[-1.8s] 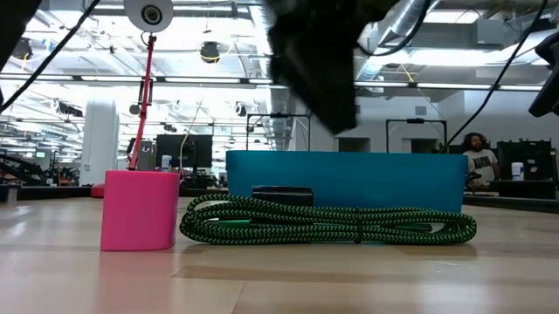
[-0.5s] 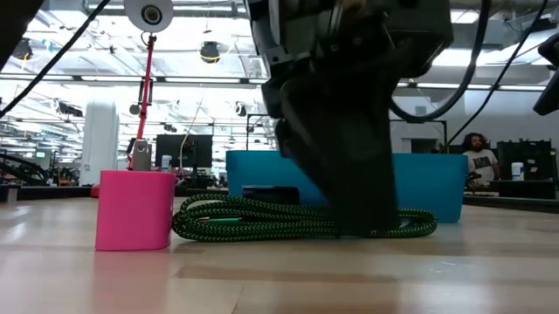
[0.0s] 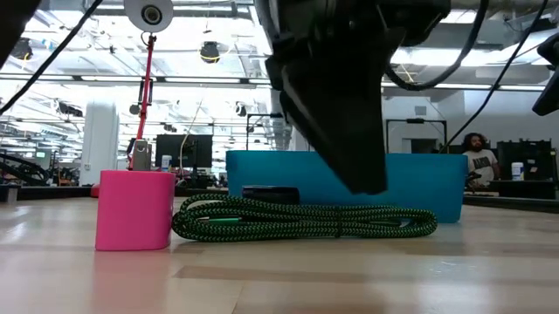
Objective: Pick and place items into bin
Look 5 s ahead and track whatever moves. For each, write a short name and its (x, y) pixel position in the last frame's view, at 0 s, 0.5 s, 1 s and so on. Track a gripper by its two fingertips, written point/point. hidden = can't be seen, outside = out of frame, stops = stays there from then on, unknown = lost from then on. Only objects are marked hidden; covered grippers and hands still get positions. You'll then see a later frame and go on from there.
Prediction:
coiled green braided cable: (304, 219) (304, 219) (292, 218) (309, 203) (353, 154) (350, 89) (340, 110) (338, 133) hidden hidden hidden
blue plastic bin: (346, 187) (346, 187) (347, 187) (353, 187) (359, 187) stops
robot's left gripper: (361, 189)/(375, 190) (337, 205)/(349, 209) (325, 244)/(339, 252) (341, 247)/(349, 252) (399, 154)/(399, 154) (368, 99)/(369, 99) (363, 114)/(363, 115) (353, 138)/(354, 140) (283, 129)/(278, 135) (266, 76)/(261, 75) (210, 51)/(209, 36)
robot's right gripper: outside/(539, 113) outside/(539, 113) outside/(539, 113) outside/(540, 112) outside/(540, 112) outside/(540, 111) outside/(538, 111) (556, 147)/(537, 145) (555, 155)/(537, 152) (556, 154)/(537, 152) outside/(546, 155)

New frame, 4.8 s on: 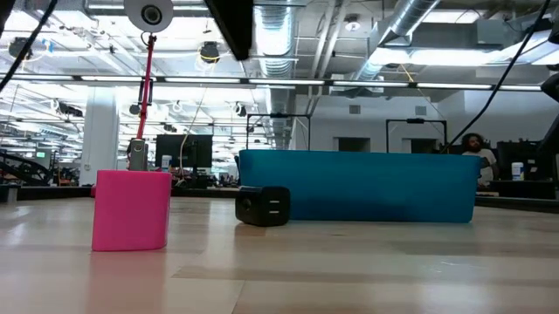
robot's left gripper: (238, 59)/(238, 52) (175, 40)/(169, 11) (205, 19)/outside outside outside (186, 4)/outside (193, 83)/(189, 31) (208, 95)/(201, 67) (172, 88)/(165, 65) (128, 143)/(115, 138) (40, 224)/(9, 225)
robot's right gripper: outside/(544, 155) (549, 155)/(527, 150) (495, 159)/(484, 151) (476, 158)/(467, 151) (476, 158)/(466, 151) (475, 158)/(465, 152) (473, 160)/(463, 153) (474, 160)/(464, 153) (474, 160)/(463, 153) (481, 163)/(468, 157) (480, 163)/(468, 157)

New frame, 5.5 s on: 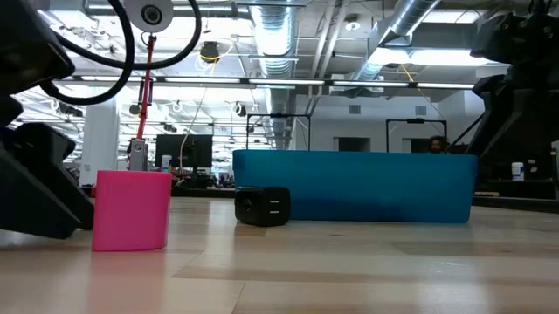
pink wall charger: (132, 209) (132, 209) (132, 209) (132, 209) (132, 209) (132, 209) (141, 208) (145, 208) (161, 206) (186, 170) (214, 127)
robot's left gripper: (86, 250)/(58, 264) (68, 256)/(21, 273) (67, 251)/(16, 262) (82, 247)/(42, 256) (99, 247)/(44, 266) (129, 245)/(94, 265) (155, 240)/(128, 257) (173, 234)/(149, 248) (172, 233)/(157, 244) (171, 233)/(158, 242) (175, 225)/(165, 231)
robot's right gripper: (481, 163)/(468, 157) (480, 162)/(468, 157) (479, 161)/(467, 156) (478, 161)/(466, 156) (477, 160)/(465, 155) (477, 160)/(465, 155) (477, 160)/(465, 155) (477, 160)/(465, 155) (477, 160)/(465, 155) (477, 159)/(465, 155) (471, 142)/(458, 139)

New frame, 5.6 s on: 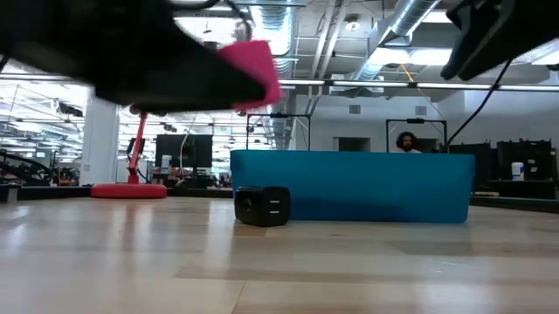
pink wall charger: (247, 75) (296, 18) (310, 50) (332, 96) (338, 121) hidden hidden hidden hidden hidden hidden
robot's left gripper: (260, 101)/(265, 94) (298, 22)/(307, 11) (312, 54)/(318, 47) (337, 109)/(343, 104) (336, 135)/(342, 131) (336, 134)/(342, 130) (333, 136)/(340, 134) (296, 152)/(301, 150) (305, 149)/(307, 143) (265, 150)/(254, 141) (258, 137)/(230, 124)
robot's right gripper: (460, 79)/(444, 79) (478, 65)/(463, 63) (477, 93)/(468, 85) (478, 101)/(473, 92) (472, 96)/(465, 85) (470, 93)/(463, 82) (453, 79)/(450, 68) (430, 48)/(436, 40) (436, 69)/(437, 64) (432, 66)/(430, 60) (432, 66)/(430, 60)

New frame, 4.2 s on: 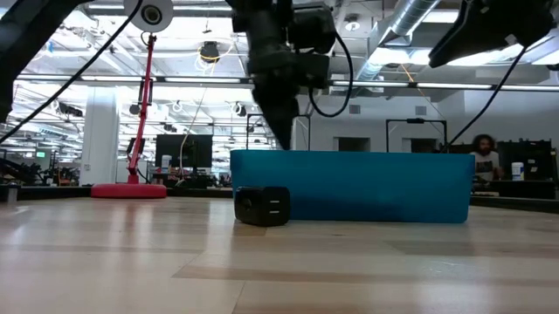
black USB wall charger: (263, 206) (263, 206) (263, 206) (263, 206) (263, 206) (263, 206) (263, 206) (263, 206) (250, 206) (234, 206) (222, 206)
robot's left gripper: (289, 151)/(287, 145) (256, 137)/(234, 119) (276, 132)/(247, 121) (290, 132)/(261, 122) (289, 130)/(256, 124) (297, 140)/(269, 139) (286, 166)/(252, 170) (278, 168)/(244, 171) (272, 196)/(237, 203) (262, 197)/(228, 203) (244, 206)/(209, 209)
robot's right gripper: (430, 65)/(429, 60) (432, 66)/(430, 60) (432, 66)/(430, 60) (438, 73)/(435, 68) (441, 73)/(438, 70) (446, 77)/(441, 74) (452, 79)/(446, 77) stops

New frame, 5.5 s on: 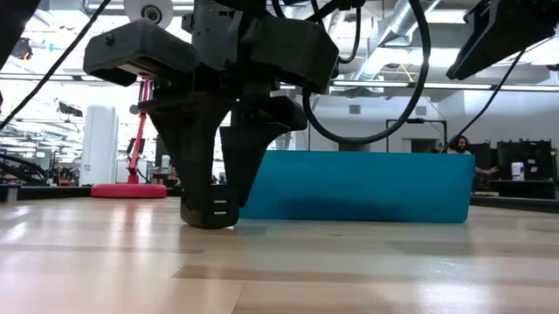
black USB wall charger: (210, 207) (204, 207) (194, 205) (184, 204) (238, 153) (307, 90) (331, 89) (337, 99) (346, 118) hidden hidden
robot's left gripper: (231, 206)/(195, 209) (219, 205)/(179, 207) (195, 230)/(155, 231) (188, 227)/(158, 228) (237, 141)/(215, 143) (315, 85)/(305, 89) (348, 94)/(344, 98) (346, 106)/(340, 110) (357, 116)/(349, 121) (360, 137)/(351, 144) (351, 135)/(343, 146)
robot's right gripper: (456, 78)/(449, 78) (455, 76)/(447, 76) (453, 74)/(446, 75) (452, 73)/(445, 74) (453, 74)/(445, 74) (466, 74)/(454, 73) (476, 79)/(462, 77) (465, 83)/(454, 82) (463, 83)/(454, 83) (469, 87)/(461, 88) (470, 87)/(462, 88)

